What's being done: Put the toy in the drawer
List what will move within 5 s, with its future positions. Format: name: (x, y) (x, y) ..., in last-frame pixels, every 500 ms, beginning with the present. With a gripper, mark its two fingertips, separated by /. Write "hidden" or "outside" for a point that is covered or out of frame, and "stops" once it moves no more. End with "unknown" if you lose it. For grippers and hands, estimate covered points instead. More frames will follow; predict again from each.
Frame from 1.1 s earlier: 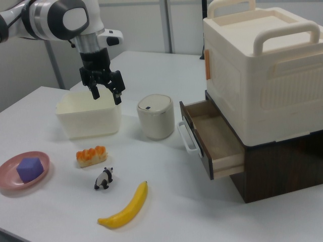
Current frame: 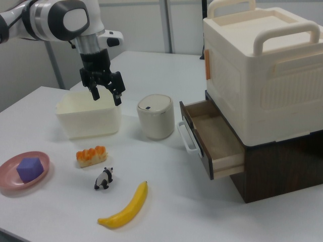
black and white panda toy: (104, 178) (104, 178) (104, 178) (104, 174) (104, 164) (110, 150) (131, 125) (158, 110) (194, 113) (207, 125) (211, 134)
gripper: (120, 105)/(100, 101) (117, 132)/(97, 127) (111, 168)/(91, 163) (113, 181)/(97, 177) (111, 183)/(103, 181) (115, 153)/(107, 151) (130, 118)/(121, 118) (171, 110)/(161, 112) (211, 108)/(200, 114) (212, 103)/(187, 113) (174, 108)/(150, 111)

